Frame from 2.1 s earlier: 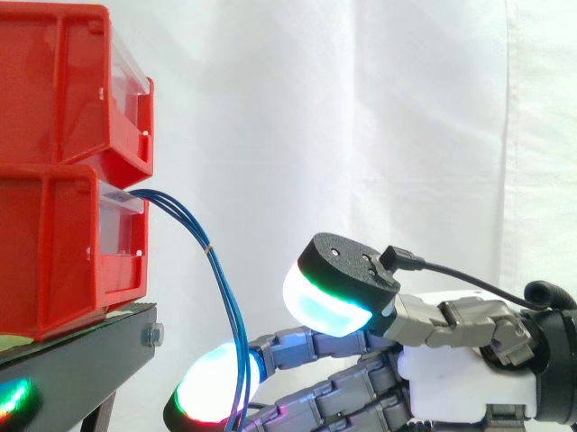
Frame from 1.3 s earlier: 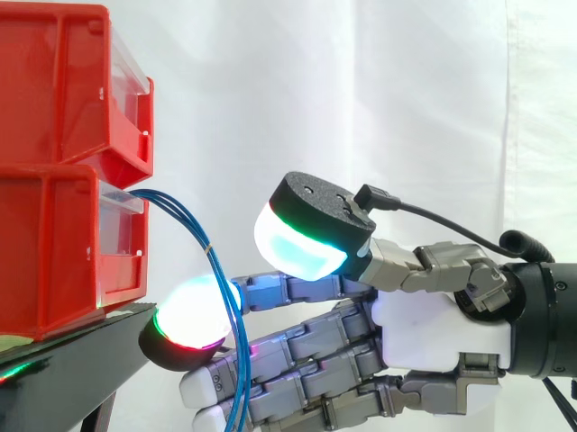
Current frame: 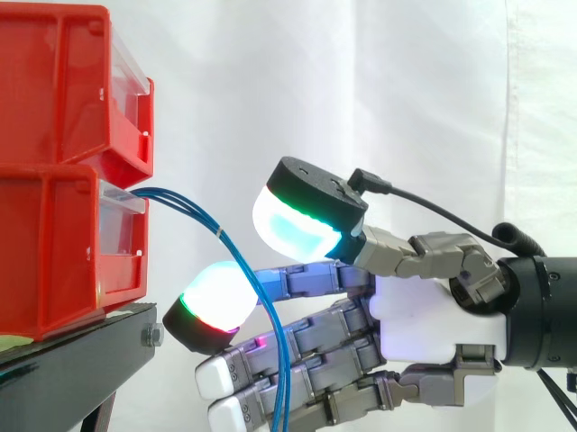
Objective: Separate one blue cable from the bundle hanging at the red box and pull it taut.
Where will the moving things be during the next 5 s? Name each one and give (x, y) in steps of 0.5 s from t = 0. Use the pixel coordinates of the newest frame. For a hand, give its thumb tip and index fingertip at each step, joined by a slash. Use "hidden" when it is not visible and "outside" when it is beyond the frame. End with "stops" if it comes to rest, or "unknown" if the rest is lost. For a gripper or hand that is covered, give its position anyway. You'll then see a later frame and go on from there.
short blue cable: (251, 276) (257, 272) (262, 268) (273, 266) (299, 251) (320, 231) (334, 216) (346, 198) (346, 172) (345, 161) (344, 150)
blue cable with tan tag: (246, 272) (252, 268) (257, 266) (266, 261) (291, 247) (310, 226) (323, 209) (344, 198) (349, 186) (302, 210) (256, 234)
long blue cable: (249, 270) (254, 266) (260, 263) (270, 259) (295, 246) (321, 229) (338, 215) (355, 200) (371, 183) (380, 177) (389, 170)
five-fingered robot hand: (270, 228)/(218, 280) (259, 234)/(222, 266) (254, 220)/(226, 262) (264, 241)/(249, 267) (291, 232)/(275, 249) (319, 219)/(299, 229) (339, 207)/(316, 217) (343, 171)/(325, 203) (348, 161)/(339, 183) (365, 156)/(340, 174) (382, 151)/(342, 166)

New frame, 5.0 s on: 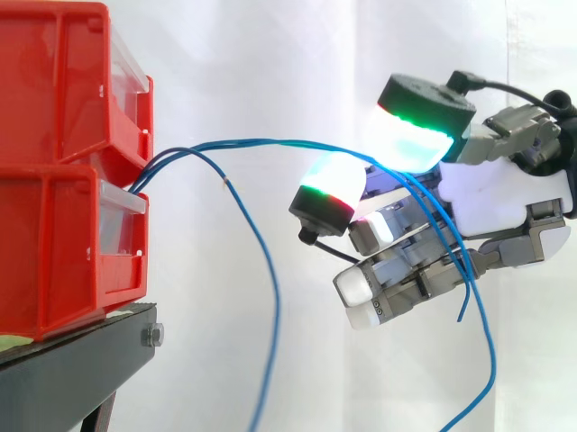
short blue cable: (344, 150) (347, 155) (347, 153) (347, 151) (343, 146) (335, 141) (334, 144) (333, 148) (329, 143) (325, 139) (322, 135)
blue cable with tan tag: (256, 234) (239, 237) (225, 253) (212, 273) (207, 281) stops
long blue cable: (389, 170) (390, 169) (338, 205) (273, 250) (246, 268) (243, 267) stops
five-fingered robot hand: (382, 151)/(342, 166) (348, 144)/(342, 169) (350, 126)/(347, 168) (359, 105)/(353, 166) (362, 112)/(359, 162) (360, 139)/(366, 158) (360, 142)/(366, 162) (360, 145)/(365, 166) (358, 141)/(363, 161) (356, 137)/(361, 157) (355, 133)/(360, 154)

